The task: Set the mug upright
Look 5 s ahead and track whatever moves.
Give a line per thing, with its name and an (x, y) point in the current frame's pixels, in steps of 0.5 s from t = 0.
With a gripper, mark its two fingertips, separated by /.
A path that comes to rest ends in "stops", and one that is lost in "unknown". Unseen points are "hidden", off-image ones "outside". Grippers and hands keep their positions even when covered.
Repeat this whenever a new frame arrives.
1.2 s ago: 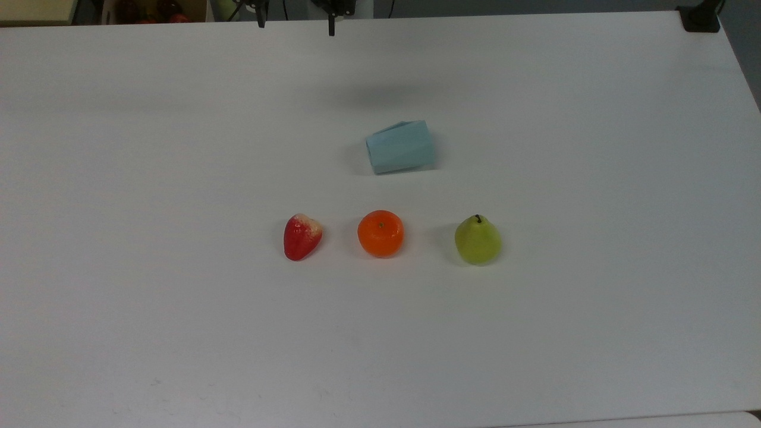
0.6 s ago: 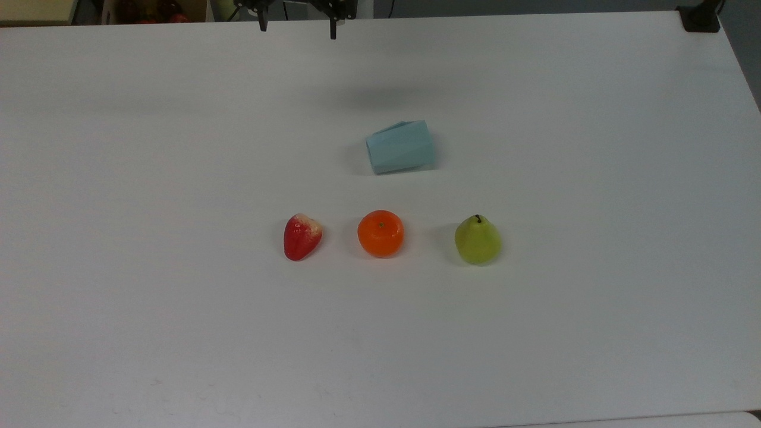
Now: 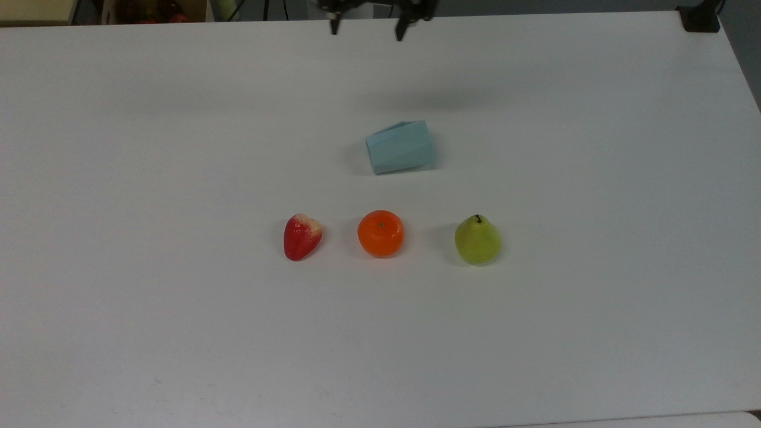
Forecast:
light blue faceted mug: (401, 147) (401, 147) (401, 147) (401, 147) (394, 145) (385, 141) (391, 142) (408, 145) stops
gripper: (335, 31)/(393, 37) (415, 51)/(458, 65) (439, 98)/(464, 118) (415, 128)/(431, 144) (396, 133)/(402, 139) (377, 126)/(379, 128) (376, 124)/(380, 125) (397, 148)/(401, 148) (390, 149)/(396, 147) (365, 153)/(406, 137) (306, 107)/(364, 106)

